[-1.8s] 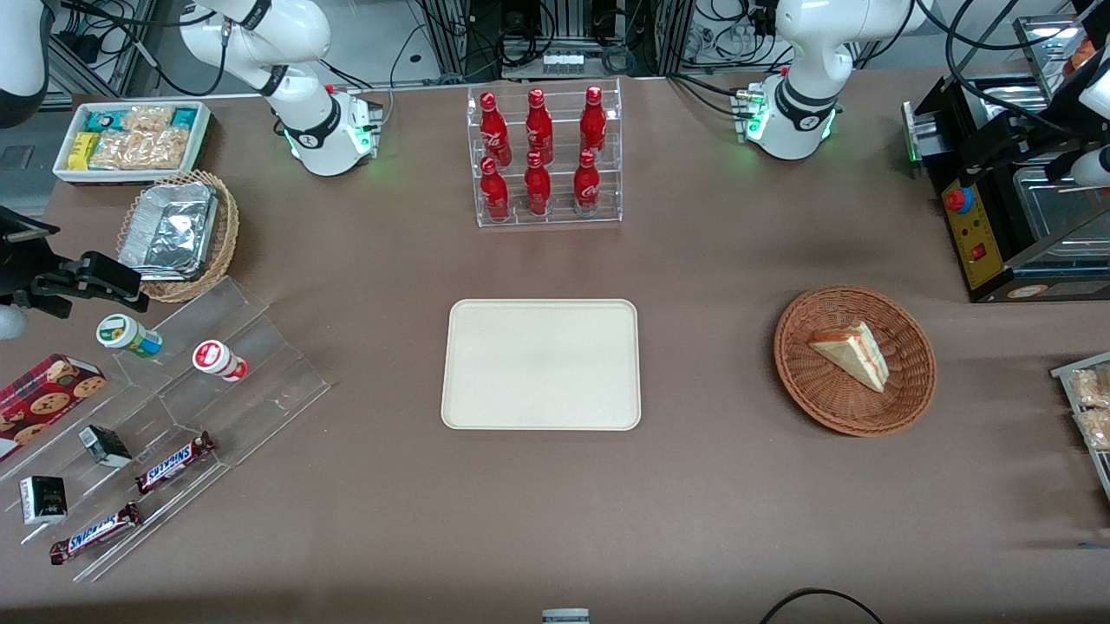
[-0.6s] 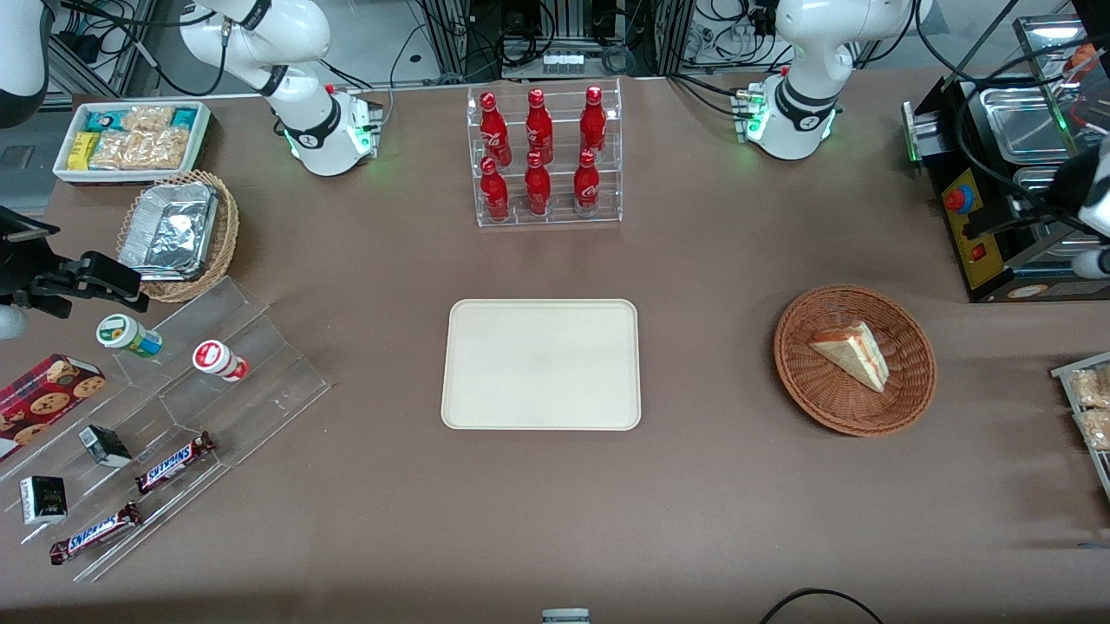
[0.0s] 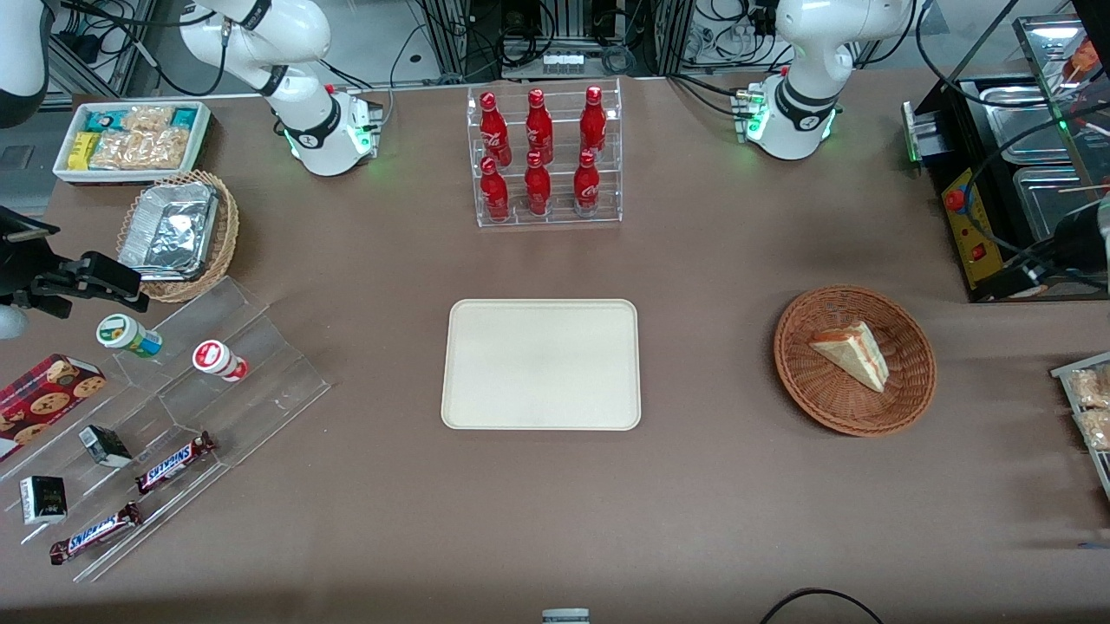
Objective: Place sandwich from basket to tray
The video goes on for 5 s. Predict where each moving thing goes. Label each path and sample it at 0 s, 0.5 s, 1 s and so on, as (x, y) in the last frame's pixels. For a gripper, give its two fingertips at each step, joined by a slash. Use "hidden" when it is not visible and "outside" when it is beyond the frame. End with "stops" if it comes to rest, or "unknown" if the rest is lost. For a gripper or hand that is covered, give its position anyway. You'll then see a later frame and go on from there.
triangular sandwich: (853, 354) (853, 354) (853, 354) (853, 354) (853, 354) (853, 354) (853, 354) (853, 354) (855, 352) (864, 348) (874, 341)
gripper: (982, 287)/(1033, 253) (942, 331)/(974, 291) (895, 363)/(920, 324) (864, 365)/(889, 327) (860, 365)/(881, 326) (853, 362)/(873, 323) (849, 359)/(869, 321) (840, 356)/(862, 319) (840, 343)/(850, 327) (856, 332)/(861, 324) (866, 321)/(873, 314)

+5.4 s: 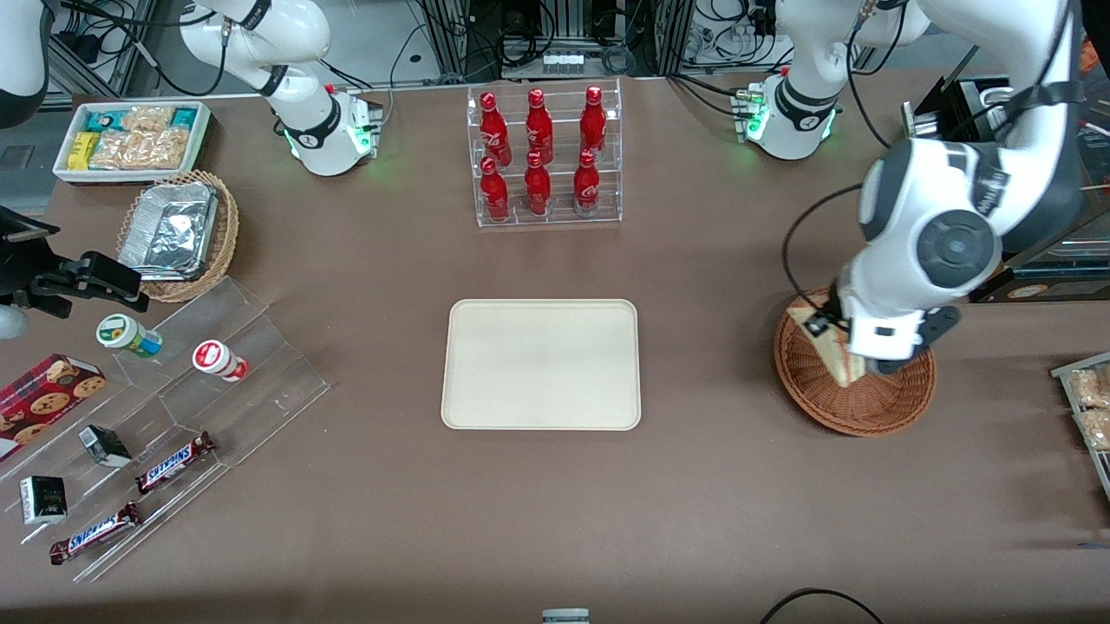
triangular sandwich: (829, 340) (751, 346) (676, 354) (630, 364) (606, 367) (595, 367) stops
gripper: (820, 317)/(829, 310) (741, 306)/(751, 301) (660, 321)/(670, 317) (622, 335)/(632, 332) (602, 338)/(612, 336) (591, 343)/(601, 340) (580, 346)/(608, 340) (578, 349)/(625, 336) (612, 319)/(666, 298) (706, 282)/(764, 251) (823, 255)/(887, 226)

